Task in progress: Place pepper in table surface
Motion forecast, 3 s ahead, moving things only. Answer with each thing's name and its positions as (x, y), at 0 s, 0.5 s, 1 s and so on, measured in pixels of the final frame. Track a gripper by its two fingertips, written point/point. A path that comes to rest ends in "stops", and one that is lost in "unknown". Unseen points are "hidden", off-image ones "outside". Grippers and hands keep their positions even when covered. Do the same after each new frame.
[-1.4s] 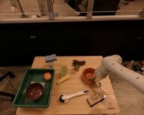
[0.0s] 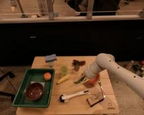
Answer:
green pepper: (80, 80) (77, 82) (74, 84) (72, 85) stops
robot's right gripper: (80, 80)/(80, 80) (74, 84)/(74, 83) (73, 85)/(72, 84) (73, 87)/(70, 84) (76, 91)/(68, 81) (76, 91)/(66, 80) (77, 90)/(68, 79)

